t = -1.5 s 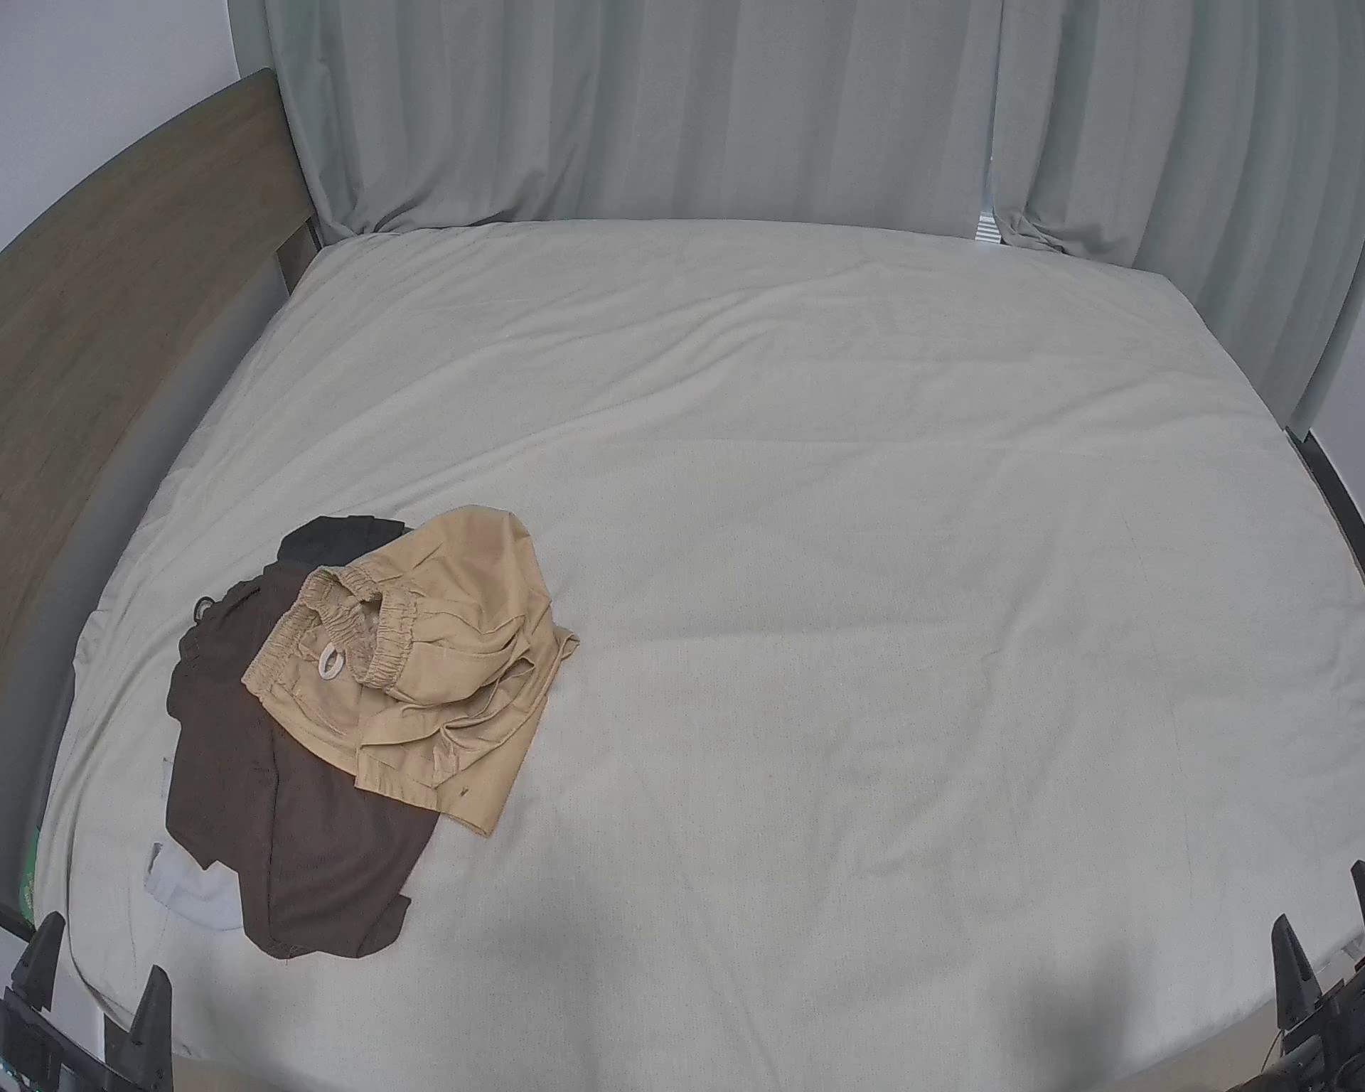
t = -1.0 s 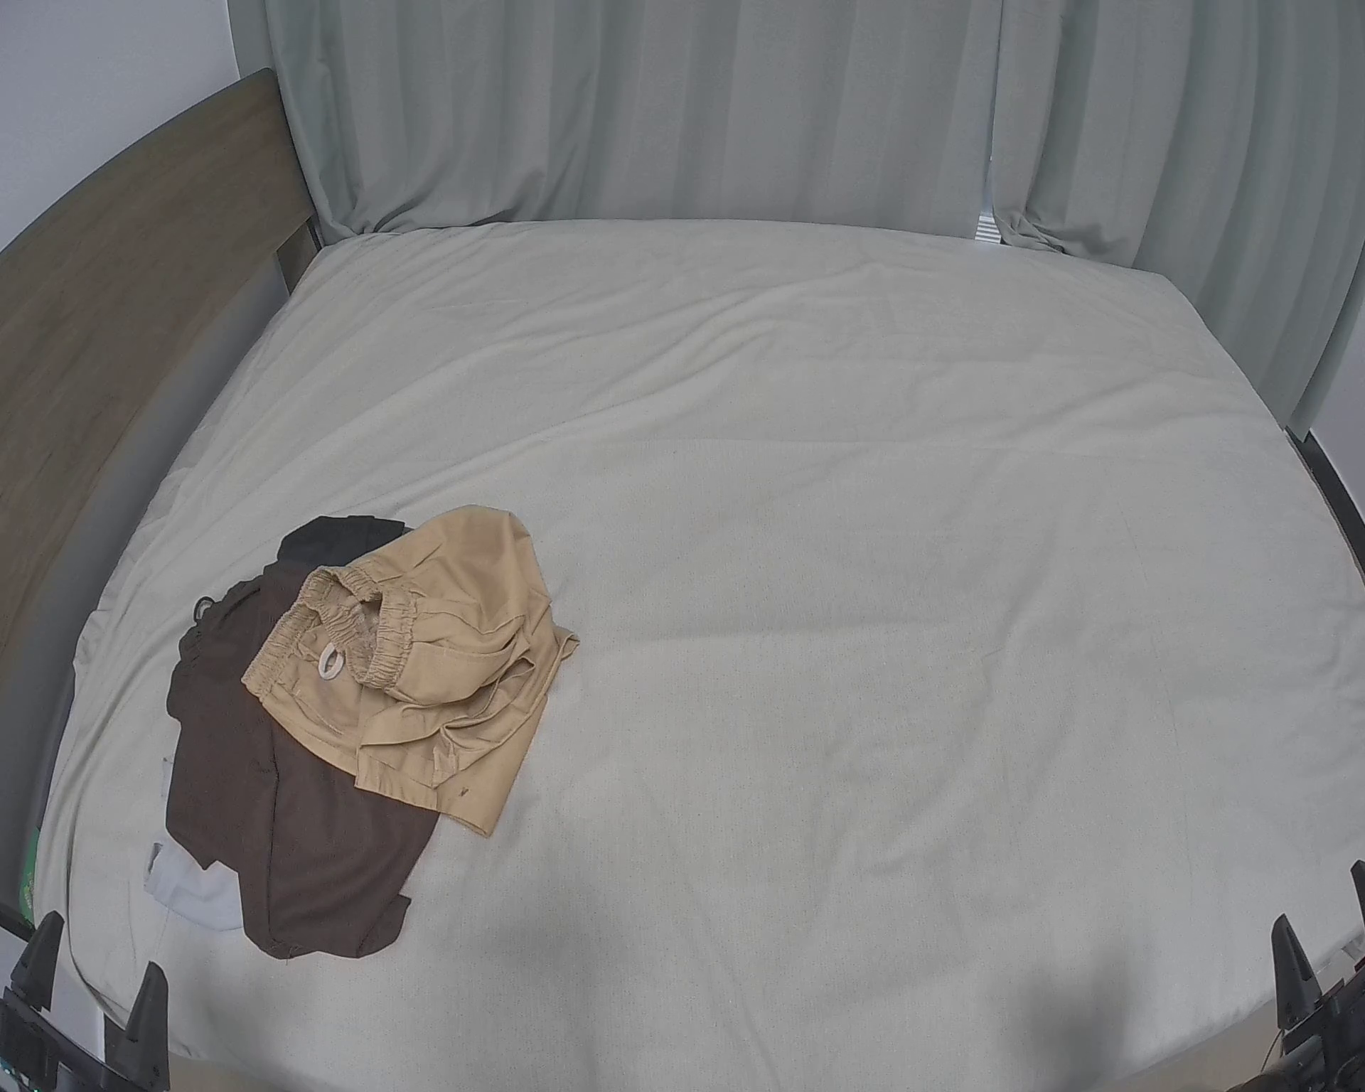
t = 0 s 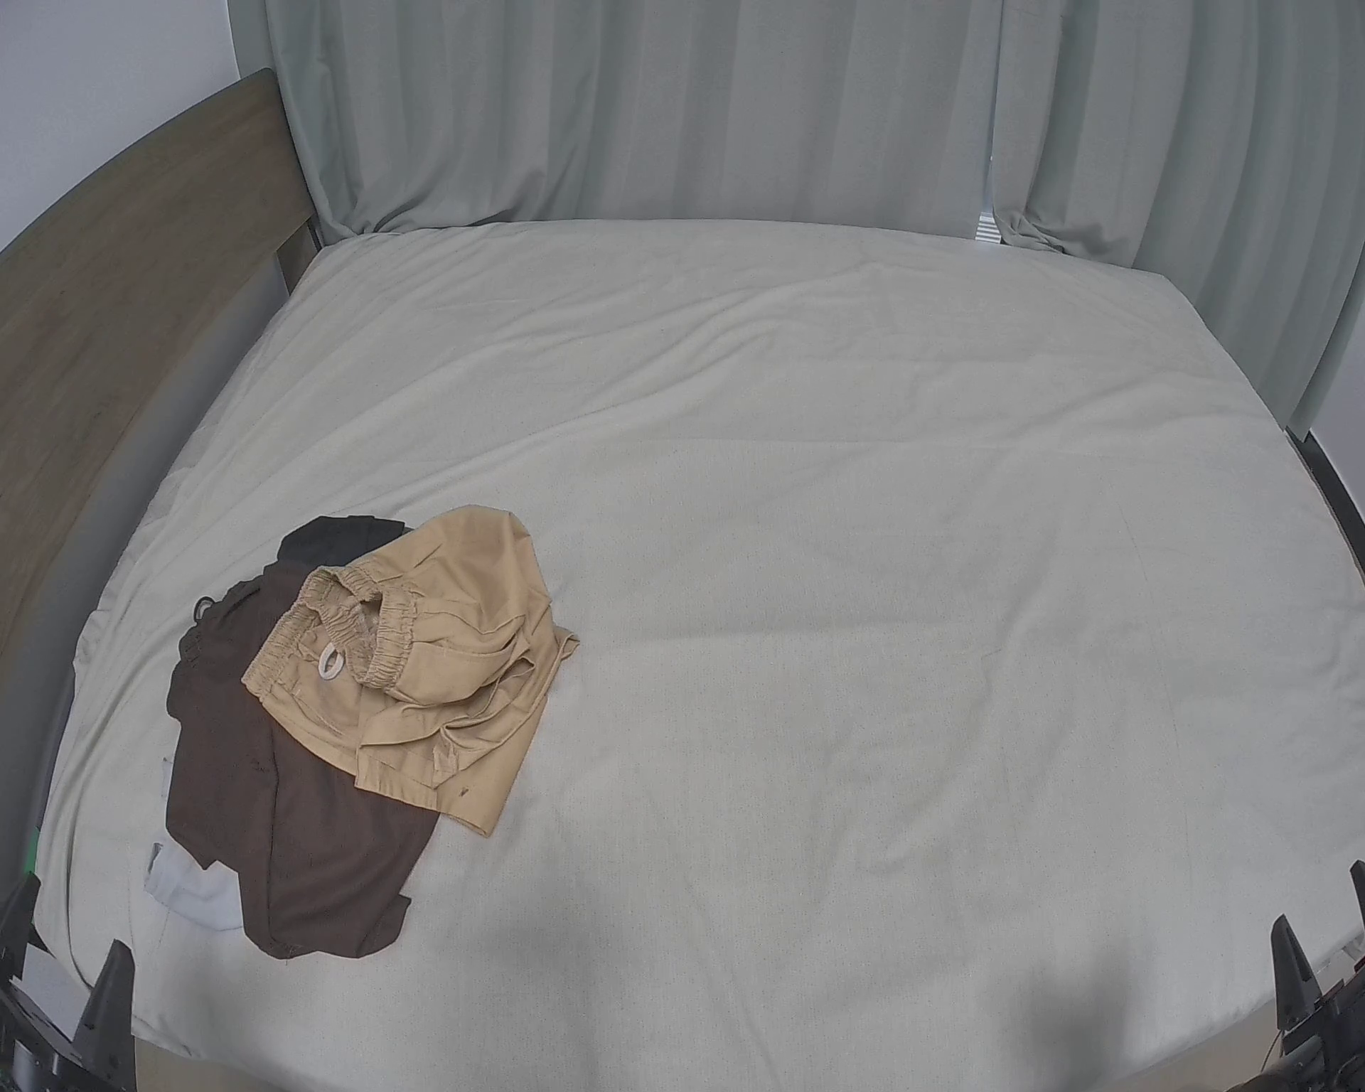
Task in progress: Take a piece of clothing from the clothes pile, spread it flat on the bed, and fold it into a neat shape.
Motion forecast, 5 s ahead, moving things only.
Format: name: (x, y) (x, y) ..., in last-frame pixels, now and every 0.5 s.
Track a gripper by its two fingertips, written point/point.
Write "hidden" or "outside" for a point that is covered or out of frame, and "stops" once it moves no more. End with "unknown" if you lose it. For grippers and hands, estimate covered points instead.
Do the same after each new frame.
robot's left gripper: (35, 876)/(120, 944) (46, 836)/(119, 903) (85, 772)/(151, 818) (127, 715)/(195, 737) (181, 684)/(245, 693) (199, 650)/(262, 644) (237, 625)/(303, 612) (284, 622)/(351, 609) (332, 620)/(397, 608) (378, 626)/(441, 615) (411, 628)/(475, 622)

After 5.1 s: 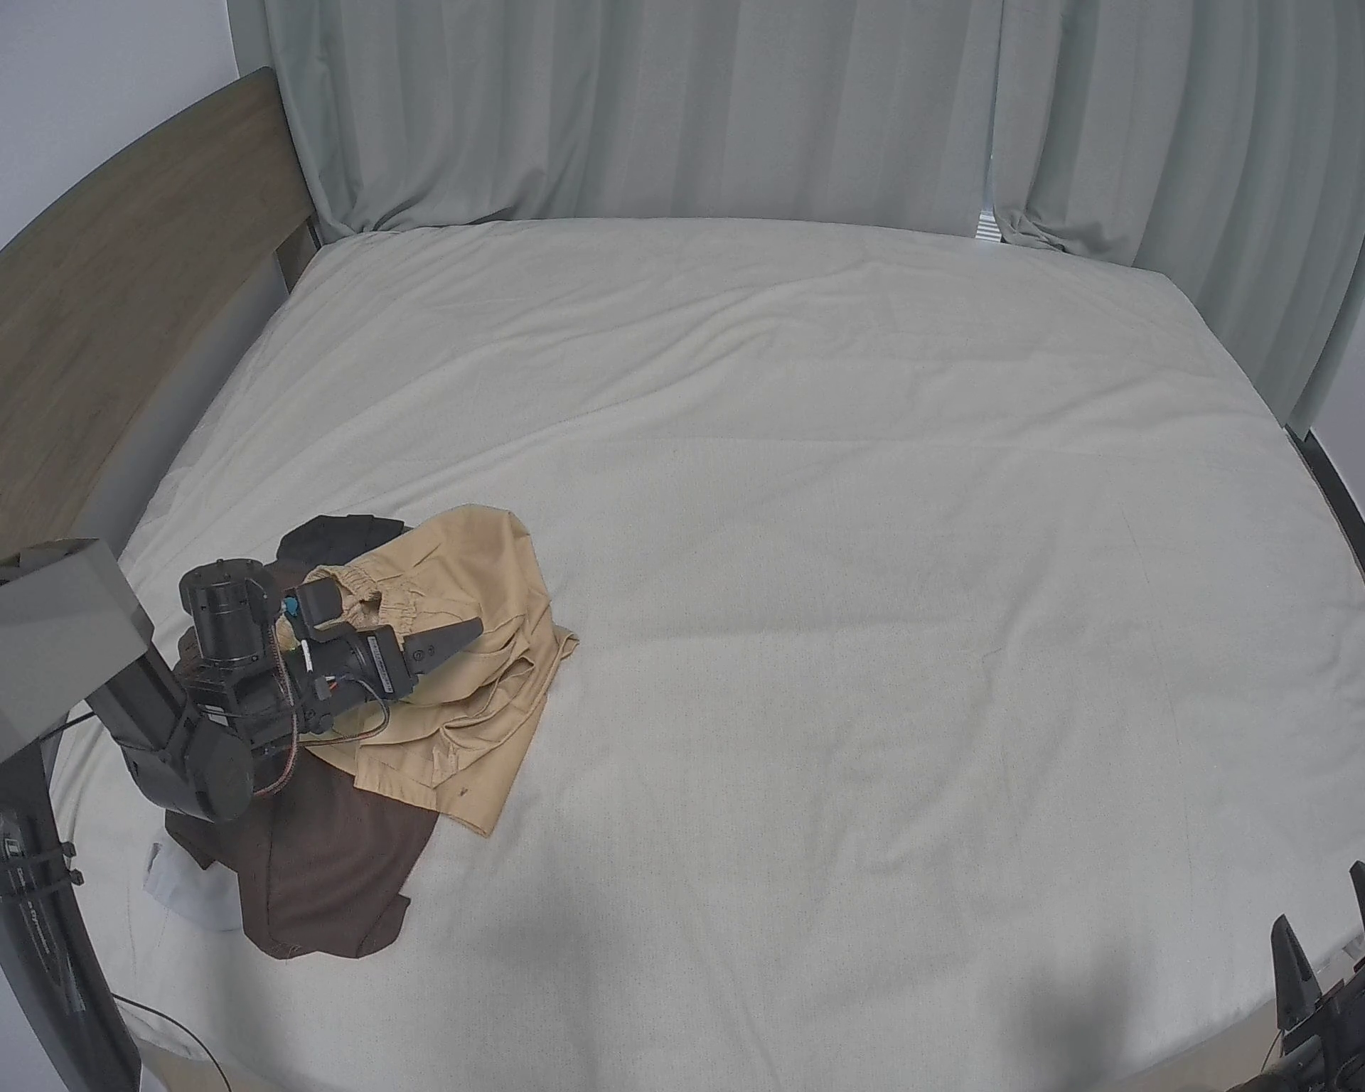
tan drawstring shorts: (422, 663) (429, 662) (437, 660) (444, 659) (444, 661) (449, 660) (457, 658) (464, 657) (478, 651) (501, 665) (510, 665)
robot's left gripper: (413, 629)/(476, 623) (440, 630)/(444, 629) (438, 545)/(442, 544) (443, 523)/(446, 522) (451, 545)/(454, 544) (466, 527)/(469, 525) (479, 508)/(481, 504) (491, 495)/(492, 490) (506, 453)/(506, 447) (524, 452)/(524, 445) (535, 449)/(535, 443)

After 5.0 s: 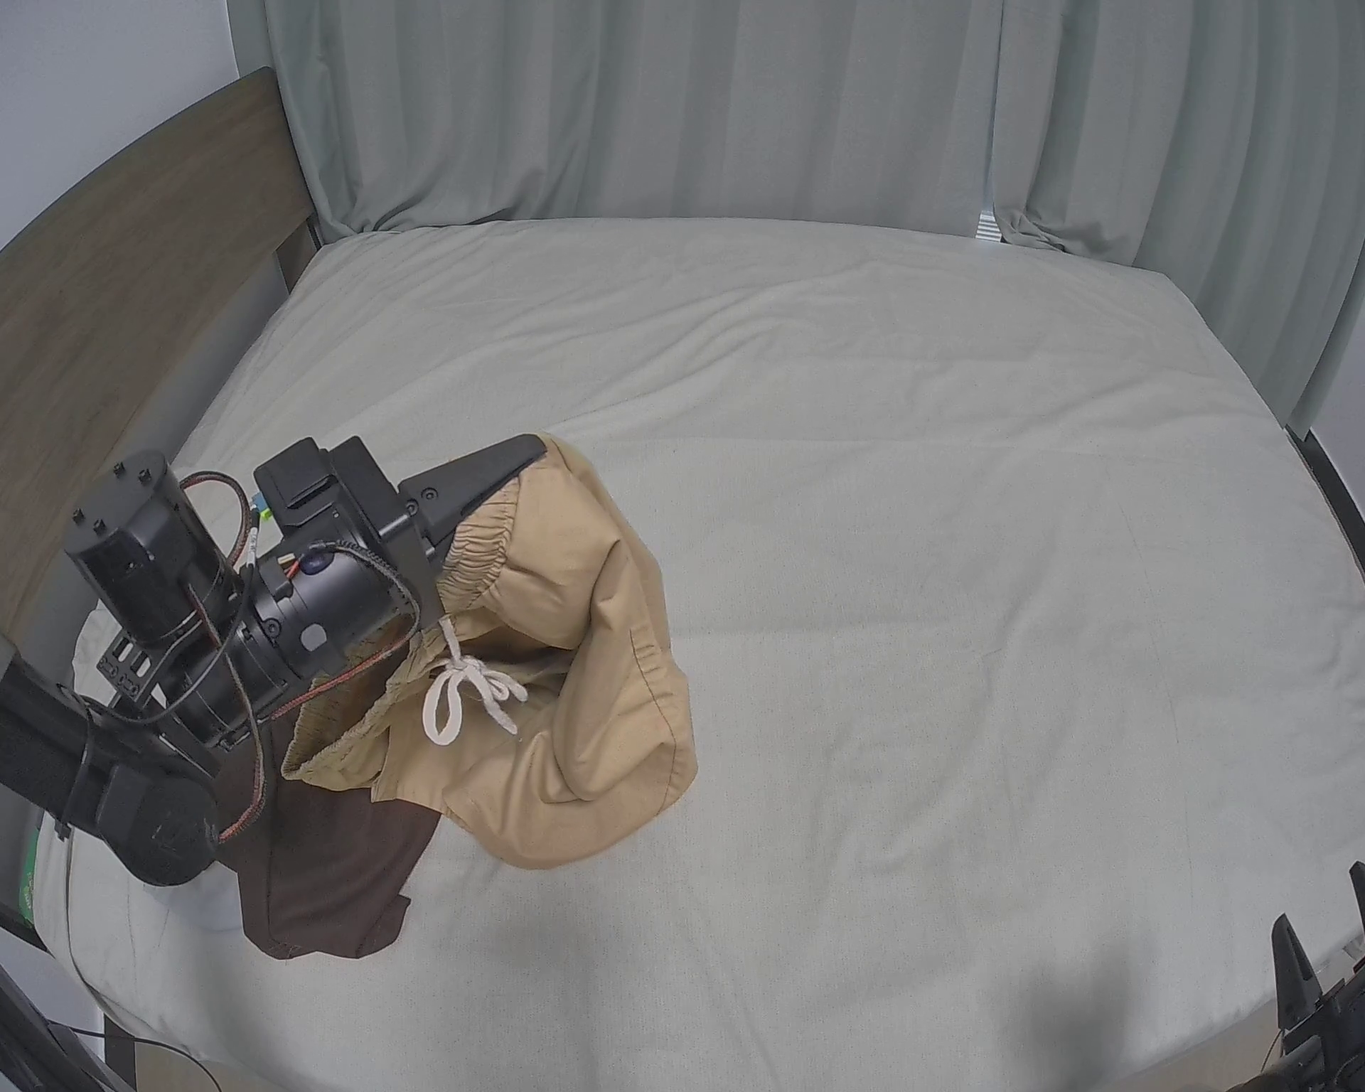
tan drawstring shorts: (510, 665) (561, 673) (612, 681) (663, 690) (725, 709) (799, 735) (875, 740) (964, 663) (781, 753) (747, 769) (732, 778)
robot's left gripper: (535, 449)/(535, 443) (552, 429)/(552, 422) (612, 423)/(612, 416) (706, 417)/(707, 409) (810, 438)/(811, 430) (929, 486)/(932, 479) (1066, 470)/(1070, 462) (1005, 305)/(1005, 292) (775, 563)/(777, 558) (695, 611)/(698, 608) (609, 639)/(612, 639)

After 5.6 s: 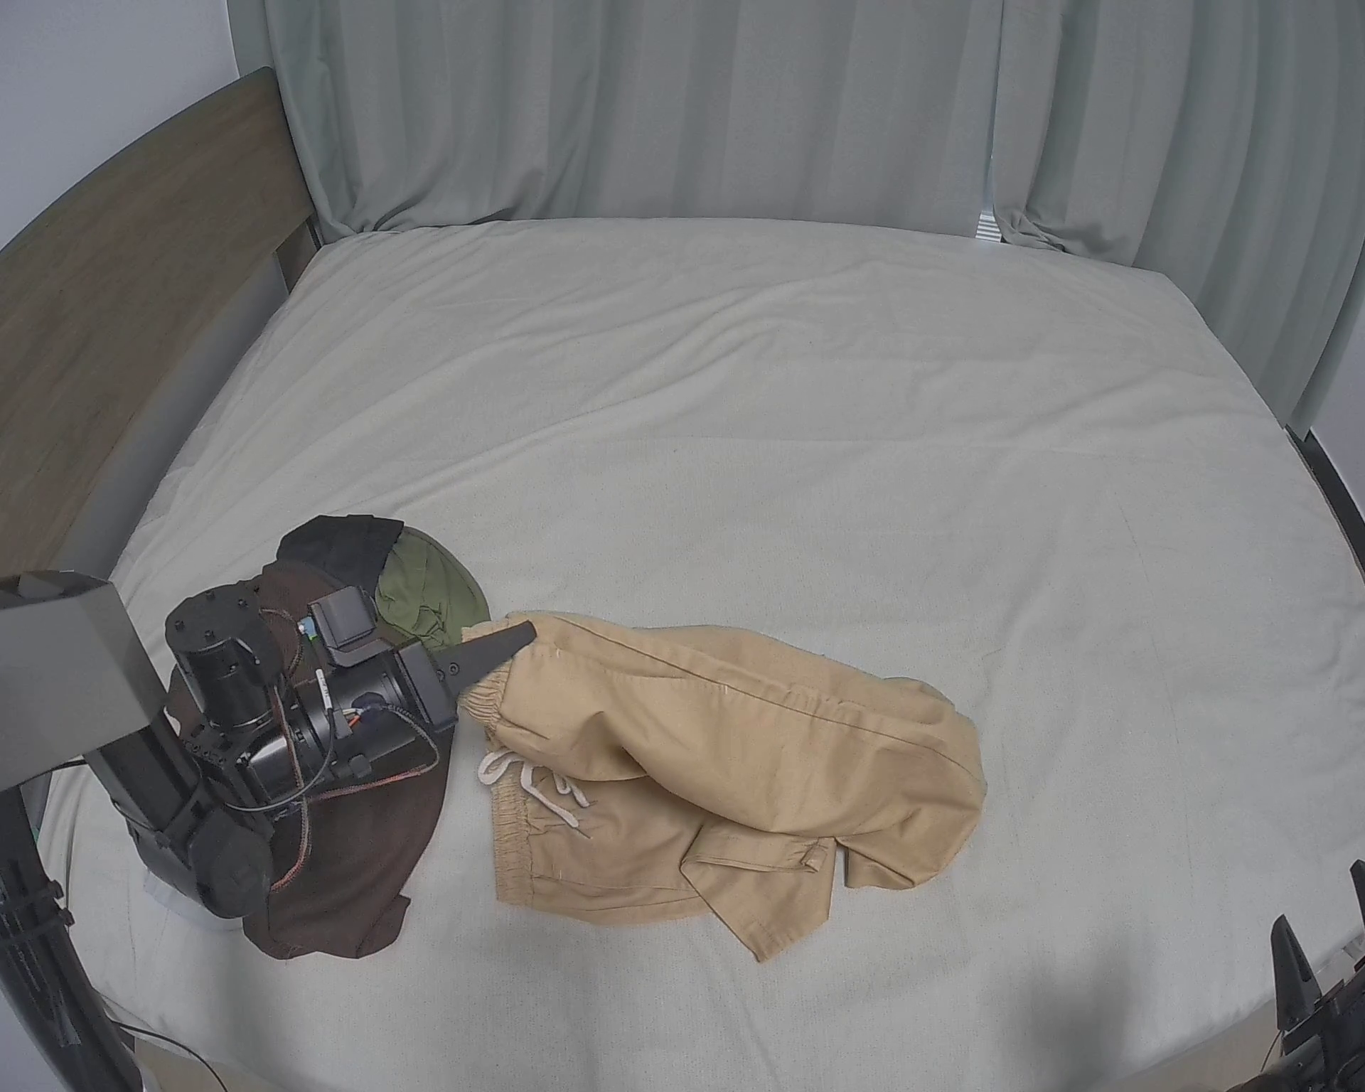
tan drawstring shorts: (714, 774) (709, 772) (708, 772) (708, 772) (704, 770) (697, 767) (690, 764) stops
robot's left gripper: (526, 630)/(529, 629) (510, 623)/(513, 622) (508, 623)/(511, 622) (507, 622)/(510, 621) (508, 621)/(511, 620) (488, 605)/(491, 604) (471, 607)/(473, 606) (468, 607)/(471, 606) (459, 604)/(462, 603) stops
robot's right gripper: (1286, 911)/(1358, 860) (1287, 911)/(1358, 860) (1283, 915)/(1357, 858) (1361, 849)/outside (1320, 813)/(1361, 727) (1251, 708)/(1260, 639) (1151, 662)/(1168, 632) (1039, 675)/(1078, 670) (985, 720)/(1039, 720) (960, 737)/(1018, 741) (923, 771)/(982, 780)

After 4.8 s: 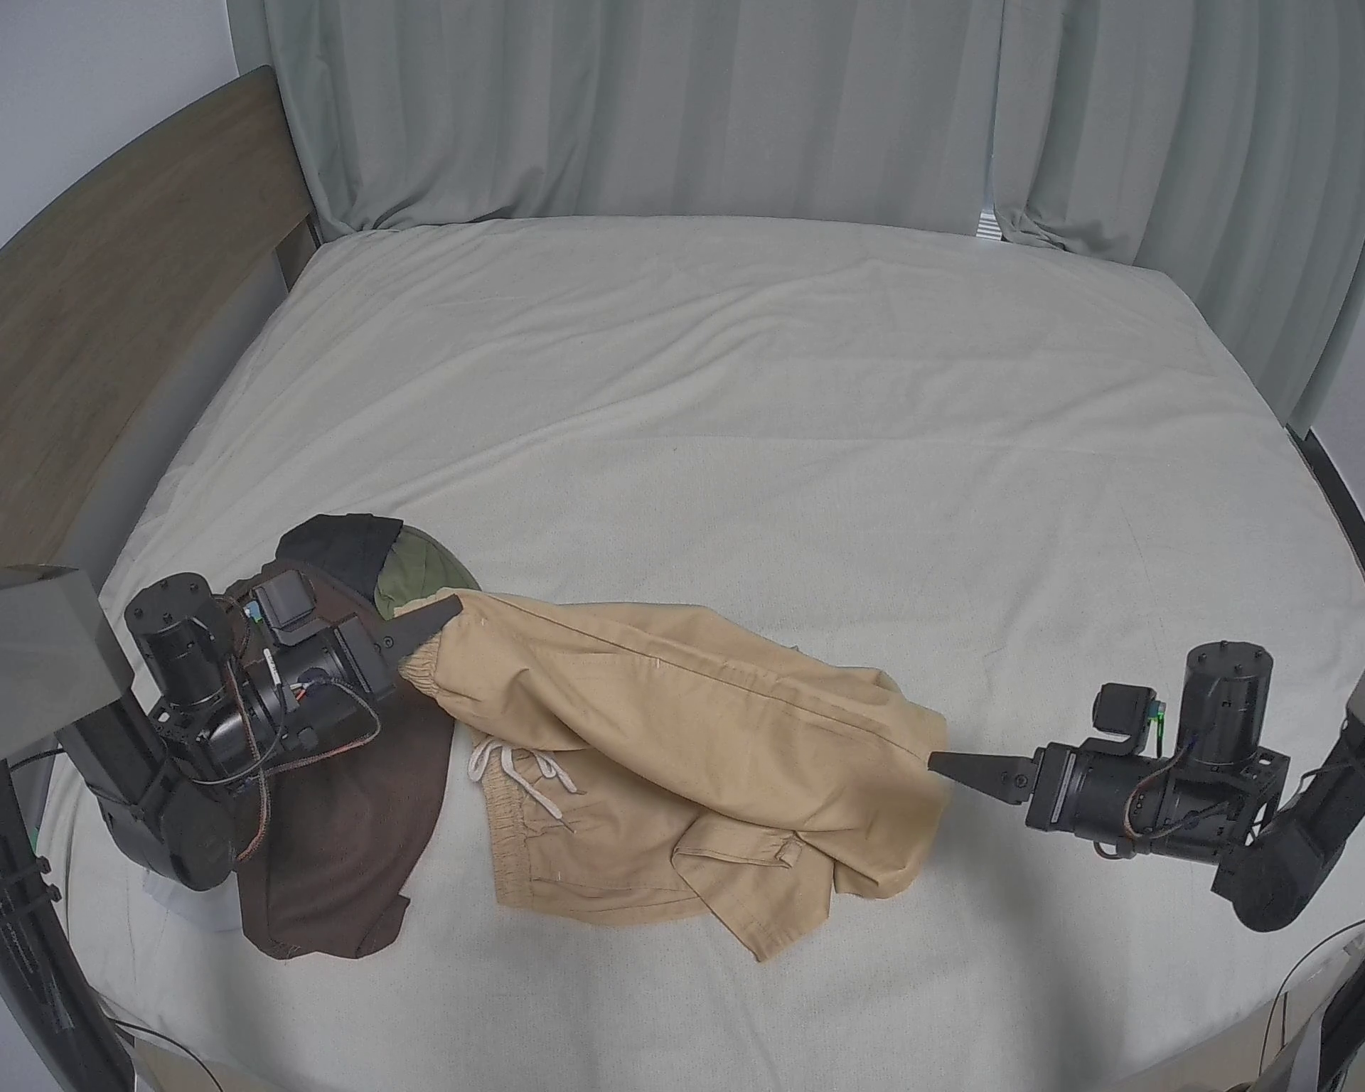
tan drawstring shorts: (682, 761) (682, 761) (682, 761) (684, 760) (687, 757) (687, 758) (688, 759) (689, 759) (689, 758) (689, 757) (697, 734)
robot's left gripper: (450, 603)/(453, 601) (450, 603)/(453, 602) (450, 602)/(452, 601) (450, 603)/(453, 602) (450, 603)/(453, 602) (450, 603)/(453, 602) (451, 604)/(454, 603) (454, 604)/(457, 603) (455, 605)/(458, 604) (459, 605)/(462, 604) (459, 574)/(462, 573)
robot's right gripper: (936, 752)/(994, 761) (908, 784)/(966, 794) (893, 788)/(949, 807) (887, 765)/(940, 786) (900, 717)/(945, 747) (907, 744)/(945, 769) (897, 768)/(934, 777) (876, 788)/(917, 794) (867, 783)/(894, 785) (888, 759)/(889, 759) (936, 658)/(937, 659)

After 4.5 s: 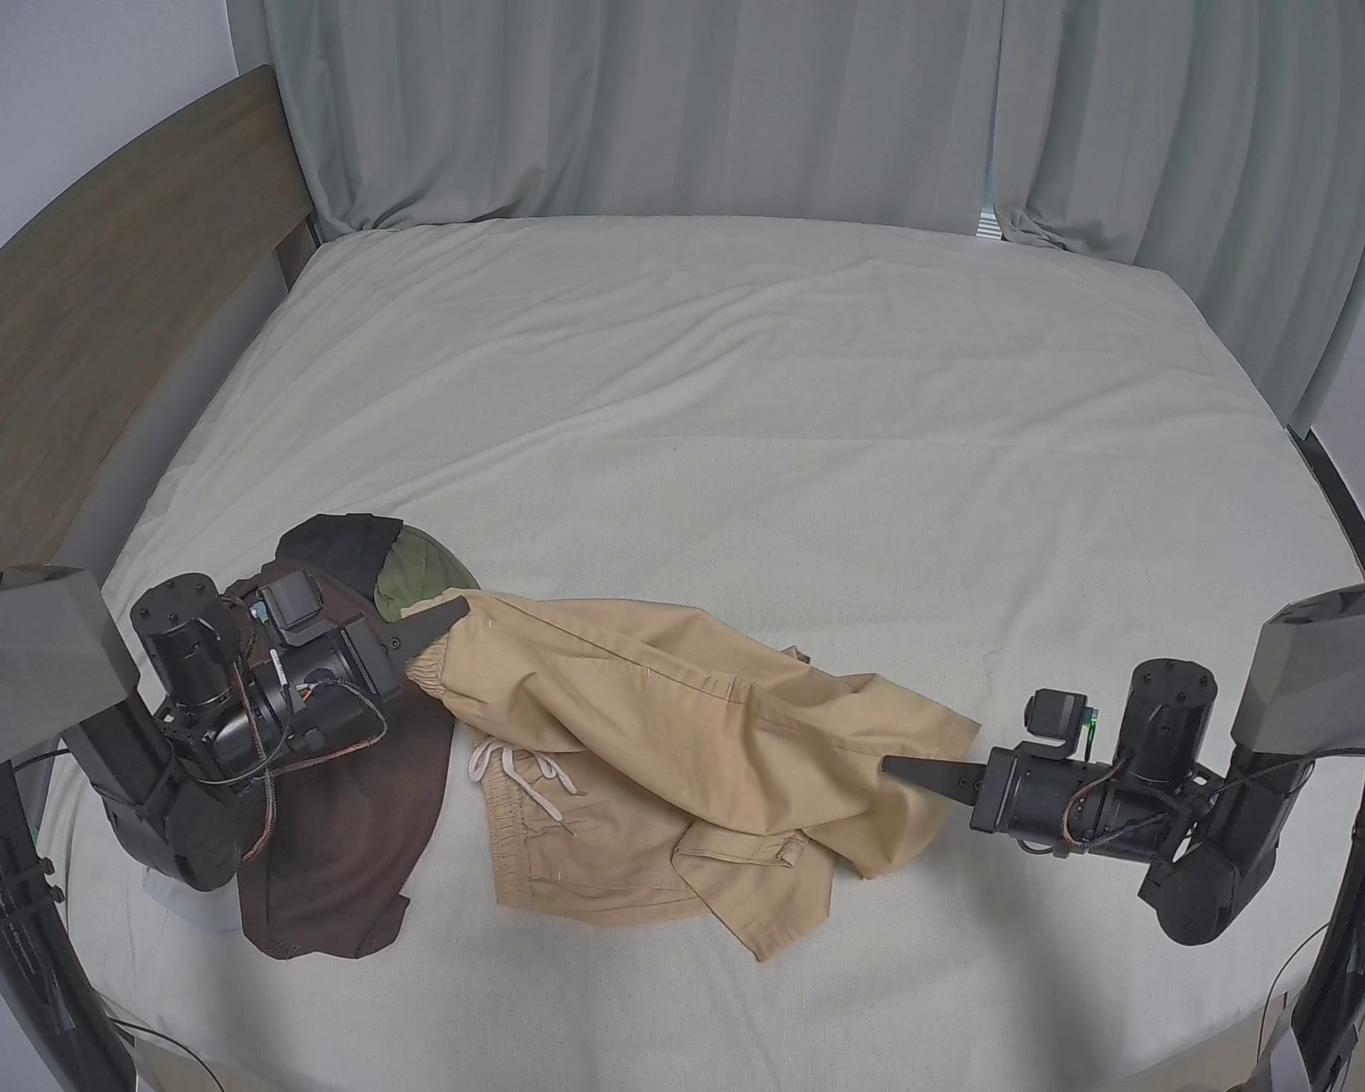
tan drawstring shorts: (689, 757) (697, 734) (706, 710) (706, 700) (706, 686) (696, 671) (690, 665) (684, 664) (674, 657) stops
robot's left gripper: (459, 605)/(462, 604) (459, 574)/(462, 573) (443, 543)/(446, 543) (431, 533)/(434, 534) (415, 530)/(418, 531) (399, 510)/(402, 510) (394, 506)/(397, 506) (388, 507)/(391, 507) (397, 505)/(400, 505) (421, 491)/(424, 490) (436, 484)/(439, 483)
robot's right gripper: (888, 759)/(889, 759) (936, 658)/(937, 659) (982, 599)/(983, 599) (1013, 570)/(1013, 570) (1047, 543)/(1048, 543) (1053, 543)/(1054, 544) (1053, 544)/(1054, 545) (1051, 545)/(1052, 546) (1012, 510)/(1014, 510) (979, 485)/(981, 486) (967, 468)/(969, 469)

